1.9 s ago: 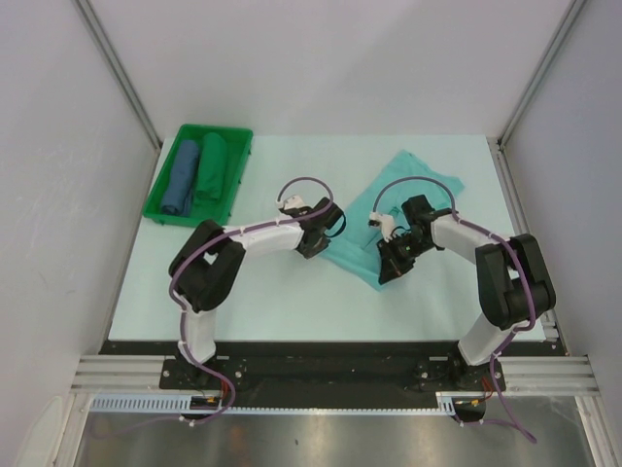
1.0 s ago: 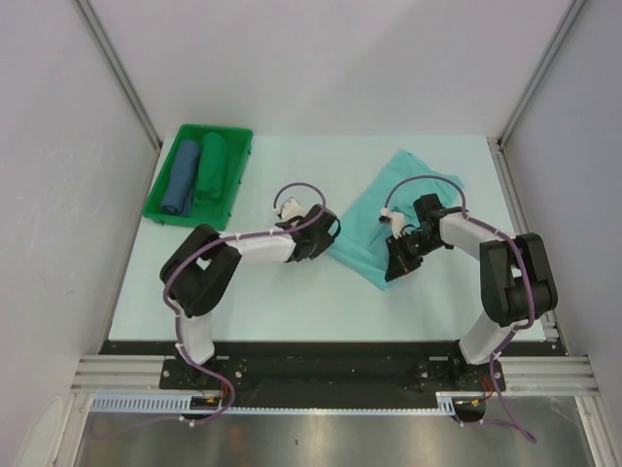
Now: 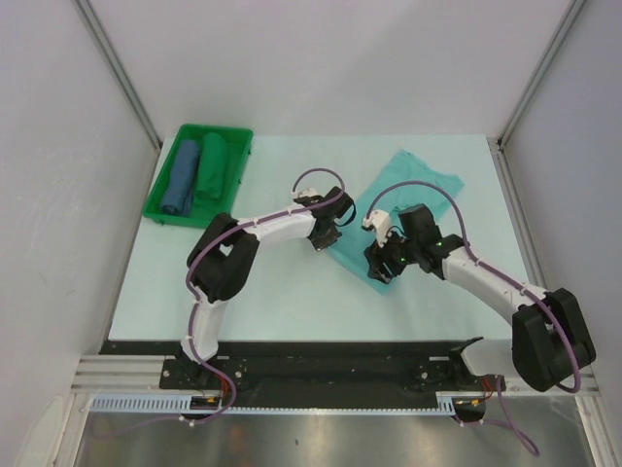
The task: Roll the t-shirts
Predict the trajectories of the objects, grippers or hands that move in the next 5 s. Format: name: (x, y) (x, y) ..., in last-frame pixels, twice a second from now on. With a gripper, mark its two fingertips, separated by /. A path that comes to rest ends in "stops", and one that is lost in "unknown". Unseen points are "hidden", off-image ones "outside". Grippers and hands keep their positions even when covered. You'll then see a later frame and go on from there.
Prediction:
robot's left gripper: (327, 245)/(327, 245) (327, 245)/(327, 245) (328, 245)/(328, 245) (328, 244)/(328, 244) (328, 242)/(330, 241) (318, 239)/(332, 233) (329, 244)/(330, 243) (350, 248)/(350, 248) stops
robot's right gripper: (369, 274)/(380, 260) (365, 286)/(376, 269) (367, 292)/(375, 279) (367, 287)/(370, 283) (370, 283)/(372, 282) (373, 281)/(373, 281) (375, 281)/(375, 281) (377, 279)/(377, 279) (381, 272)/(384, 270) (384, 260)/(389, 254) (368, 282)/(373, 271)

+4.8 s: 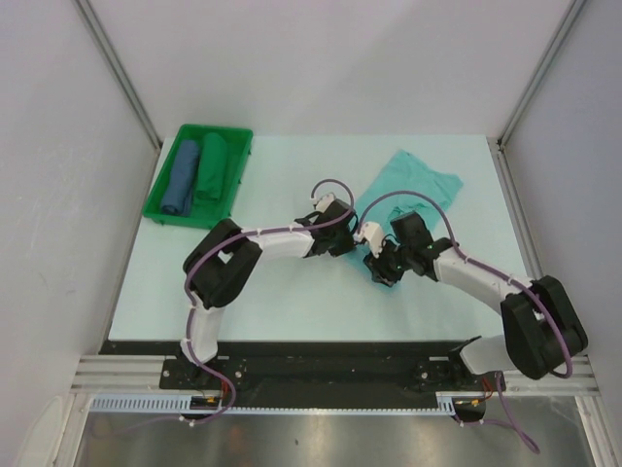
robot's left gripper: (354, 247)/(354, 247) (355, 248)/(355, 248) (354, 247)/(354, 247) (354, 247)/(354, 247) (353, 247)/(353, 247) (353, 247)/(353, 247) (352, 246)/(353, 246) (344, 245)/(355, 239) (328, 251)/(343, 240) (341, 244)/(345, 240) (338, 247)/(338, 247)
robot's right gripper: (373, 279)/(377, 270) (361, 276)/(366, 265) (374, 280)/(378, 269) (373, 285)/(378, 273) (378, 284)/(384, 271) (379, 281)/(386, 267) (380, 277)/(384, 271) (384, 273)/(385, 271) (385, 273)/(386, 272) (387, 275)/(388, 274) (390, 277)/(399, 264)

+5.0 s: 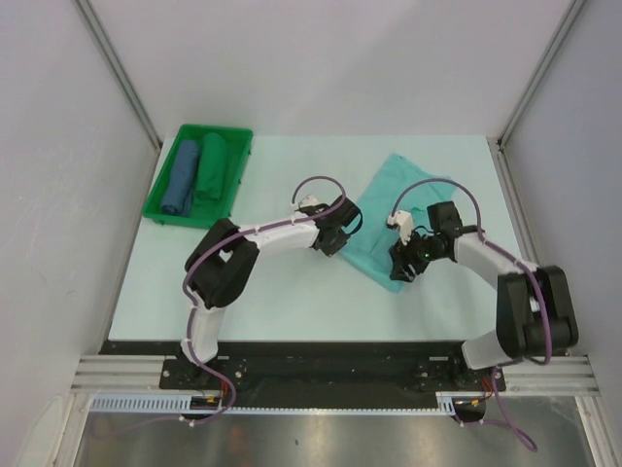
robot's left gripper: (338, 247)/(338, 247) (336, 251)/(336, 251) (336, 251)/(336, 251) (335, 251)/(337, 250) (320, 244)/(338, 231) (349, 250)/(355, 246) (361, 246)/(364, 244) (369, 244)/(371, 243) (363, 246)/(364, 245) stops
robot's right gripper: (390, 277)/(399, 263) (362, 283)/(371, 261) (363, 277)/(371, 260) (371, 268)/(374, 264) (373, 269)/(375, 267) (376, 267)/(376, 267) (377, 267)/(378, 267) (378, 267)/(378, 267) (378, 266)/(382, 266) (395, 269)/(399, 269) (407, 273)/(409, 273)

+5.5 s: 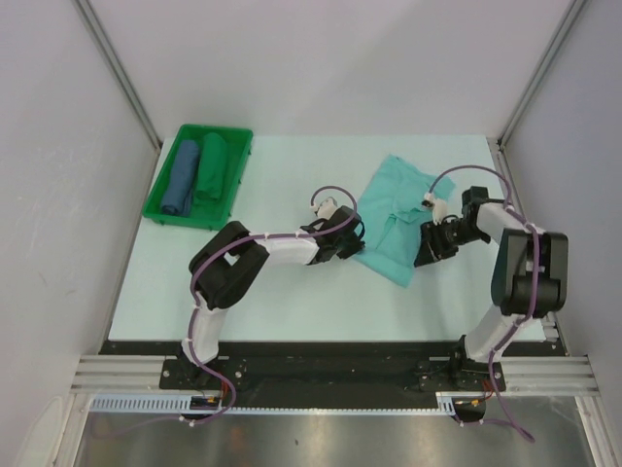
robot's left gripper: (360, 246)/(362, 245) (360, 246)/(362, 245) (361, 246)/(362, 245) (360, 246)/(362, 245) (359, 245)/(363, 242) (348, 234)/(360, 225) (343, 248)/(358, 237) (350, 252)/(361, 241) (352, 256)/(352, 256) (348, 262)/(348, 262) (346, 262)/(346, 262)
robot's right gripper: (415, 264)/(423, 261) (389, 269)/(398, 254) (384, 282)/(391, 264) (387, 276)/(394, 259) (390, 276)/(393, 269) (391, 272)/(393, 269) (391, 272)/(392, 270) (390, 274)/(391, 273) (391, 277)/(396, 270) (377, 295)/(385, 272) (372, 285)/(378, 266)

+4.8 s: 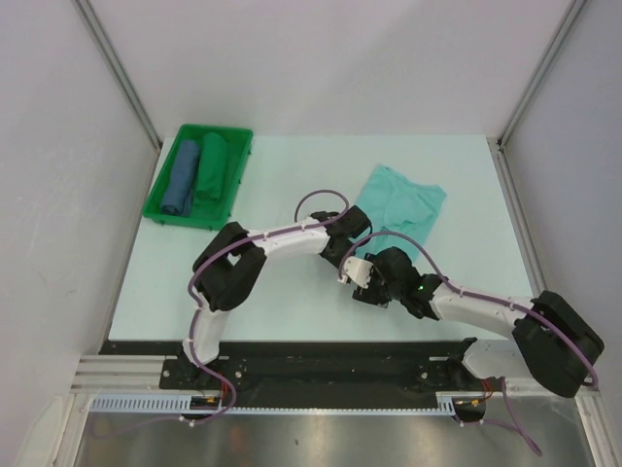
robot's left gripper: (347, 262)/(347, 262) (346, 263)/(347, 261) (326, 261)/(345, 239) (337, 267)/(353, 252) (351, 260)/(360, 250) (357, 253)/(357, 253) (354, 258)/(354, 258) (353, 259)/(353, 259) (352, 258)/(352, 258) (345, 263)/(354, 254) (336, 265)/(354, 250)
robot's right gripper: (371, 291)/(377, 269) (374, 279)/(376, 275) (378, 275)/(379, 273) (380, 272)/(381, 271) (383, 271)/(384, 271) (385, 269)/(388, 269) (389, 266)/(400, 251) (379, 296)/(385, 275) (381, 281)/(386, 267) (386, 276)/(389, 269) (386, 273)/(388, 270)

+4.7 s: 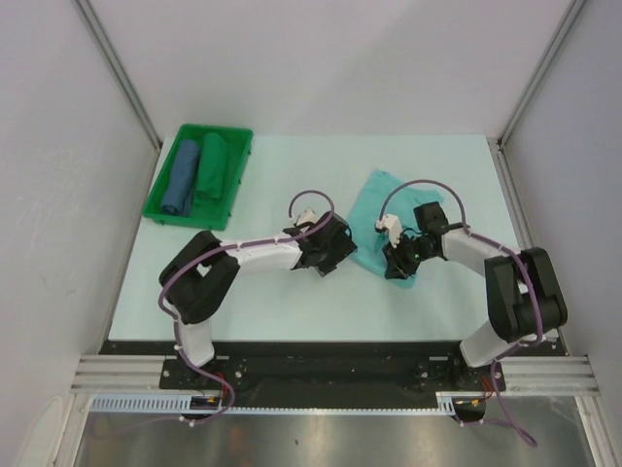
teal t-shirt: (393, 228) (394, 228) (395, 229) (390, 236) (387, 236) (387, 236) (386, 237) stops
robot's left gripper: (335, 265)/(354, 249) (346, 262)/(362, 247) (363, 254)/(363, 254) (350, 264)/(350, 264) (344, 268)/(344, 268) (344, 268)/(344, 268) (344, 268)/(344, 267) (318, 272)/(340, 252) (333, 260)/(349, 247) (342, 261)/(355, 250) (349, 254)/(349, 254)
robot's right gripper: (385, 276)/(388, 271) (387, 271)/(388, 270) (387, 270)/(390, 269) (383, 280)/(394, 261) (367, 292)/(375, 268) (367, 298)/(373, 276) (369, 287)/(371, 279) (374, 281)/(376, 277) (375, 278)/(376, 276) stops

